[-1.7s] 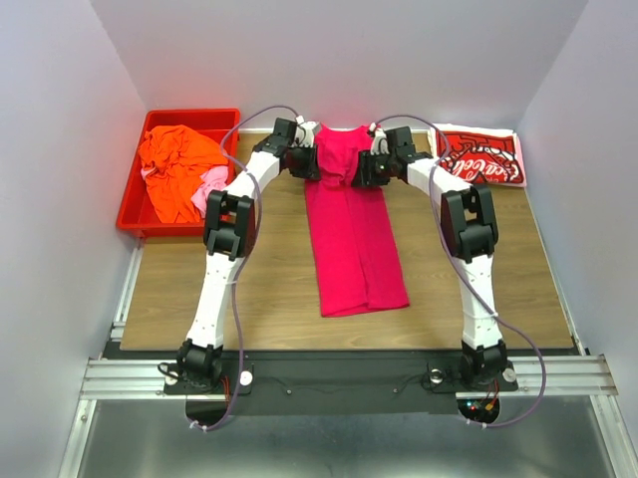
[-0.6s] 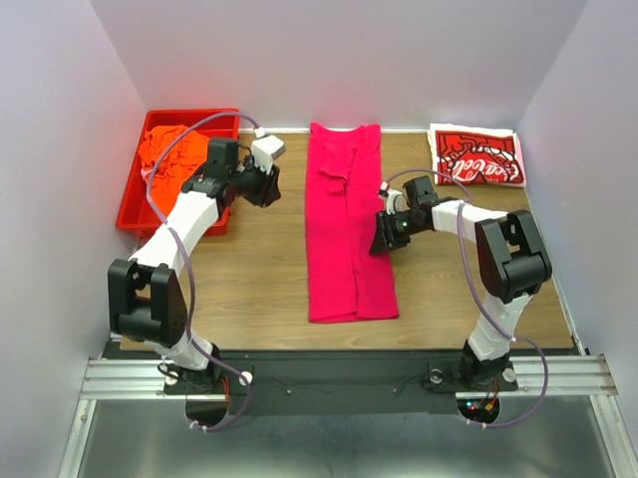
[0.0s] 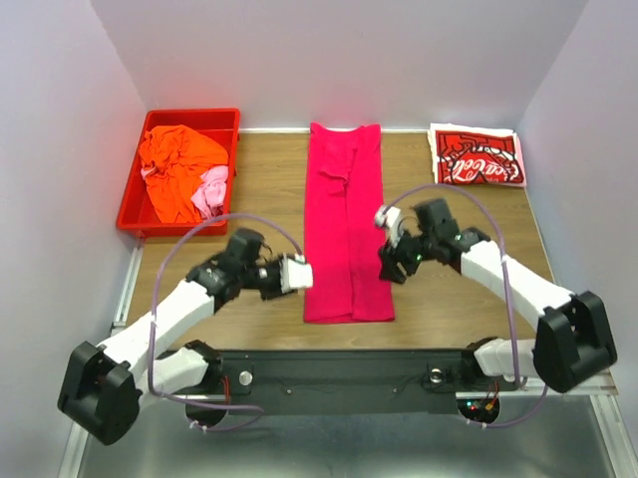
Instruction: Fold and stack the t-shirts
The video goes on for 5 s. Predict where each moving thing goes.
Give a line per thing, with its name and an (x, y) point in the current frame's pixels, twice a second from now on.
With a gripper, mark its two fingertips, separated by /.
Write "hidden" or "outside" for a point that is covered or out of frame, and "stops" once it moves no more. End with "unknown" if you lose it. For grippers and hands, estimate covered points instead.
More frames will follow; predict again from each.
magenta t-shirt: (346, 224) (346, 224) (346, 224) (346, 224) (346, 224) (346, 224) (345, 225) (343, 223) (342, 218) (342, 212) (342, 209)
robot's left gripper: (294, 276)/(294, 289) (313, 313)/(309, 328) (318, 309)/(316, 313) (317, 310)/(317, 310) (316, 311)/(316, 311) (316, 311)/(316, 311) (312, 313)/(312, 313) (313, 326)/(313, 326) (311, 273)/(311, 273) (312, 223)/(312, 223) (310, 213)/(310, 215)
robot's right gripper: (380, 278)/(388, 263) (390, 327)/(389, 305) (384, 315)/(383, 305) (389, 313)/(389, 309) (391, 319)/(391, 292) (386, 328)/(382, 312) (383, 314)/(383, 314) (386, 321)/(386, 321) (387, 280)/(387, 280) (382, 231)/(382, 231) (376, 219)/(376, 218)

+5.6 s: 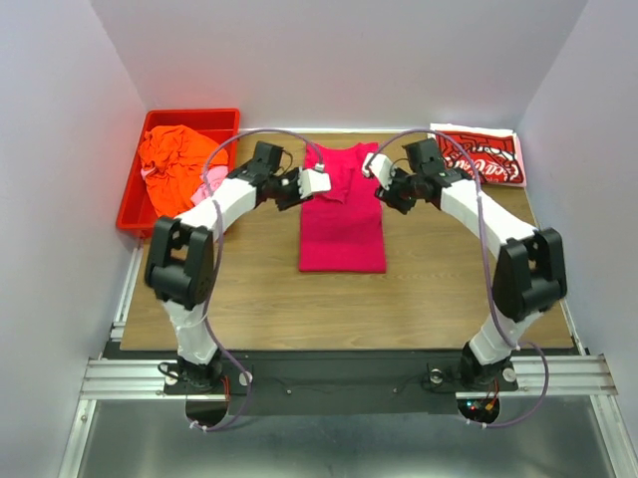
magenta t-shirt: (341, 208) (341, 208) (341, 208) (341, 208) (341, 212) (344, 248) (345, 262) (346, 259) (343, 249) (342, 261) (336, 293)
robot's left gripper: (302, 194)/(303, 203) (302, 257)/(302, 271) (309, 261)/(308, 274) (308, 267)/(308, 267) (310, 261)/(310, 261) (311, 294)/(311, 294) (310, 311)/(310, 311) (307, 251)/(307, 251) (303, 223)/(303, 223) (303, 249)/(303, 249) (299, 256)/(299, 265)
robot's right gripper: (387, 206)/(391, 194) (378, 277)/(380, 260) (376, 281)/(378, 268) (378, 264)/(378, 264) (384, 258)/(384, 258) (392, 293)/(392, 293) (396, 294)/(396, 294) (391, 241)/(391, 241) (373, 220)/(373, 220) (369, 237)/(369, 237) (374, 254)/(377, 246)

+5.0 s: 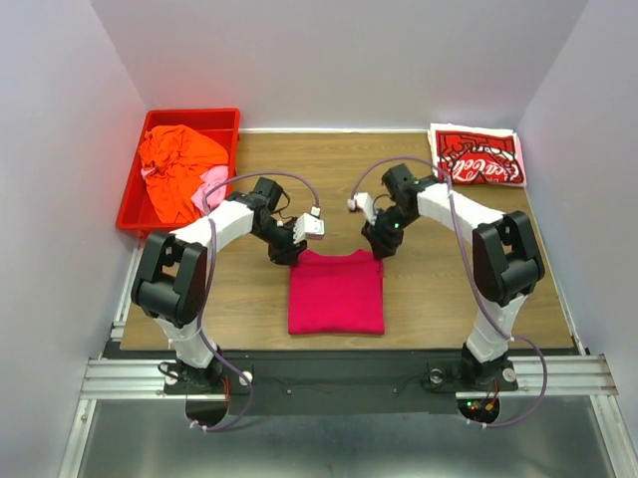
magenta t-shirt: (336, 293) (336, 293) (336, 293) (337, 292) (337, 291) (335, 288) (334, 286) (334, 286) (334, 286) (334, 286) (334, 276)
robot's left gripper: (298, 257)/(298, 265) (331, 251)/(330, 262) (336, 264)/(336, 264) (347, 254)/(347, 254) (340, 256)/(340, 256) (331, 249)/(331, 249) (307, 233)/(309, 245) (304, 238)/(305, 249) (303, 247)/(303, 247) (300, 248)/(300, 248) (297, 239)/(297, 239)
robot's right gripper: (374, 258)/(377, 249) (355, 250)/(359, 247) (353, 253)/(354, 253) (353, 258)/(353, 258) (354, 258)/(354, 258) (354, 255)/(354, 255) (356, 242)/(357, 241) (370, 226)/(375, 221) (369, 248)/(374, 244) (374, 254)/(374, 254) (375, 244)/(375, 244)

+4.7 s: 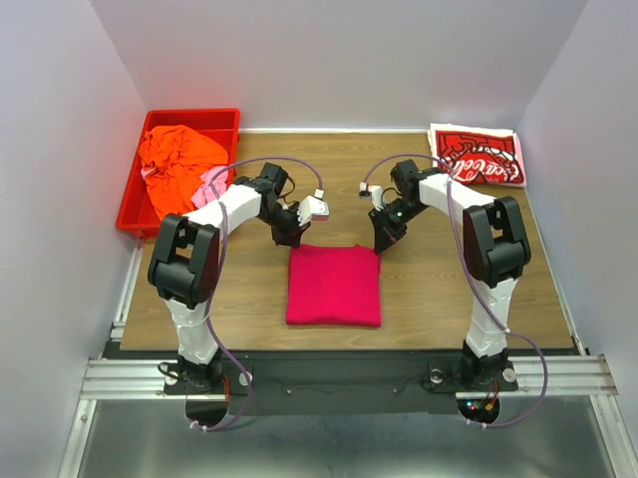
magenta t-shirt: (334, 286) (334, 269) (338, 243) (338, 243) (340, 238) (341, 233) (342, 229) stops
robot's left gripper: (299, 246)/(299, 246) (298, 235)/(298, 235) (291, 191)/(300, 207) (308, 204)/(321, 213) (309, 218)/(319, 213) (307, 205)/(317, 203) (315, 230)/(325, 227) (320, 233)/(330, 236) (319, 258)/(327, 255) (304, 229)/(319, 243) (367, 240)/(368, 253)
robot's right gripper: (375, 253)/(375, 253) (374, 236)/(374, 236) (371, 195)/(385, 188) (343, 201)/(357, 202) (345, 218)/(357, 224) (352, 205)/(364, 212) (348, 229)/(360, 237) (351, 233)/(362, 240) (353, 250)/(364, 261) (373, 235)/(385, 239) (398, 231)/(417, 243)

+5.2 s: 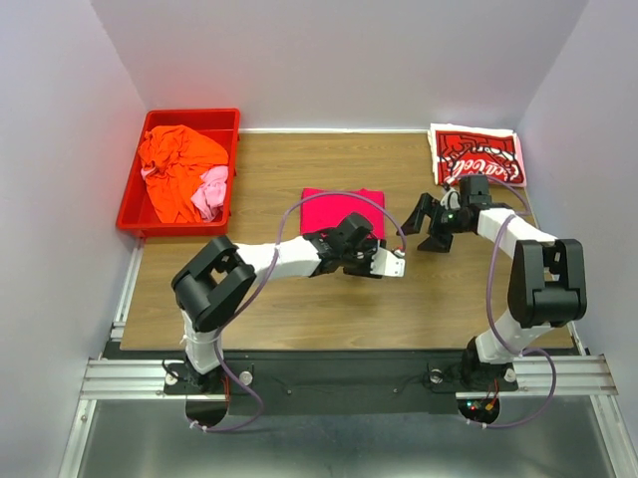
magenta t-shirt: (342, 225) (342, 225) (345, 221) (349, 222) (354, 220) (390, 194) (427, 158) (445, 137) (457, 139) (469, 149) (473, 152)
robot's left gripper: (369, 250)/(367, 265) (367, 255)/(367, 255) (376, 238)/(376, 238) (379, 234)/(379, 234) (378, 230)/(379, 234) (324, 202)/(337, 227) (313, 227)/(327, 252) (310, 225)/(325, 250) (310, 226)/(324, 251) (310, 227)/(324, 252) (307, 230)/(322, 255)
robot's right gripper: (397, 233)/(416, 247) (394, 232)/(412, 247) (388, 214)/(398, 233) (375, 203)/(382, 216) (377, 206)/(377, 206) (406, 163)/(406, 163) (439, 122)/(439, 122) (453, 102)/(453, 102) (471, 105)/(471, 105) (495, 119)/(495, 119) (505, 132)/(505, 132)

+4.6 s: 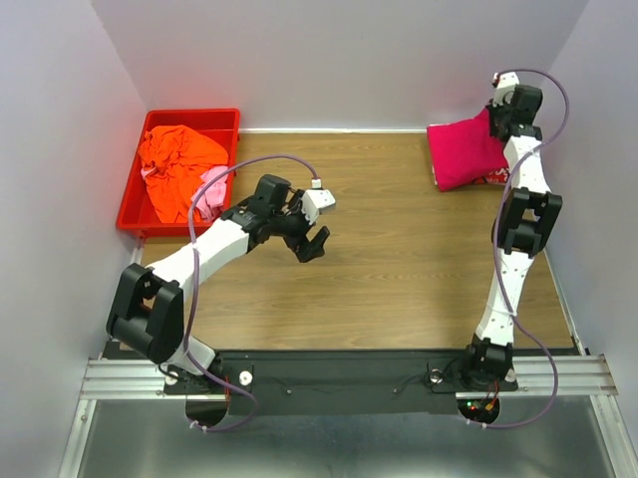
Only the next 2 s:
robot's left gripper: (310, 228)/(324, 253) (307, 230)/(321, 255) (295, 220)/(312, 242) (285, 207)/(306, 227) (272, 208)/(295, 226)
robot's right gripper: (497, 122)/(497, 122) (506, 133)/(507, 133) (500, 128)/(531, 125) (494, 100)/(527, 98) (452, 198)/(478, 200)

